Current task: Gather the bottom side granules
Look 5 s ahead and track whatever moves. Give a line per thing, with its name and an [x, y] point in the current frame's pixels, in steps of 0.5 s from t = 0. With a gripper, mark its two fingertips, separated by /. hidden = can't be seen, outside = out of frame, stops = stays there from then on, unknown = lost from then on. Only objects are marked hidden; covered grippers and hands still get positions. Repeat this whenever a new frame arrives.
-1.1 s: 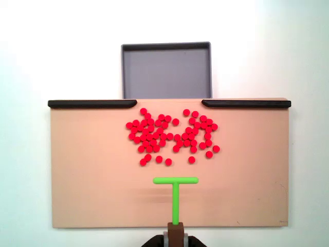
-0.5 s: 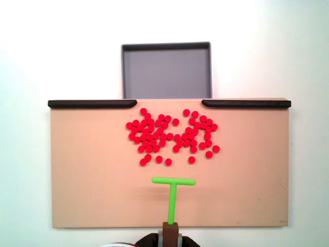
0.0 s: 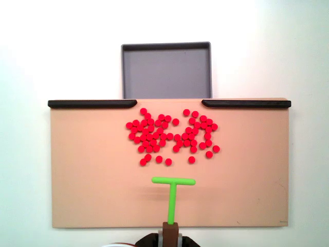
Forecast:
green T-shaped pusher with brown handle: [172, 213] [171, 213] [171, 213] [171, 214] [171, 222] [172, 215] [172, 207] [167, 205] [167, 200] [167, 197] [167, 189]
black robot gripper: [160, 235]/[180, 237] [159, 235]/[180, 237] [159, 235]/[180, 237] [159, 237]/[180, 239] [160, 243]/[180, 244] [162, 235]/[181, 236] [162, 226]/[181, 227] [158, 224]/[177, 225] [157, 219]/[176, 220] [157, 216]/[176, 216] [158, 208]/[177, 208]

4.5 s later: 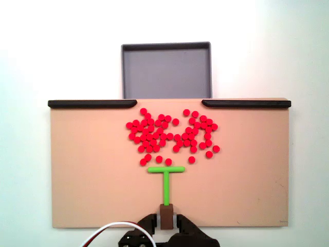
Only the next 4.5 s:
green T-shaped pusher with brown handle: [167, 197] [167, 189] [167, 182] [169, 177] [171, 174] [171, 181] [167, 203] [167, 216] [174, 216] [174, 215]
black robot gripper: [157, 216]/[176, 216] [158, 208]/[177, 208] [159, 200]/[177, 200] [160, 195]/[178, 196] [162, 192]/[180, 194] [161, 200]/[180, 202] [156, 224]/[177, 225] [157, 239]/[178, 239] [164, 239]/[184, 239] [163, 238]/[184, 238]

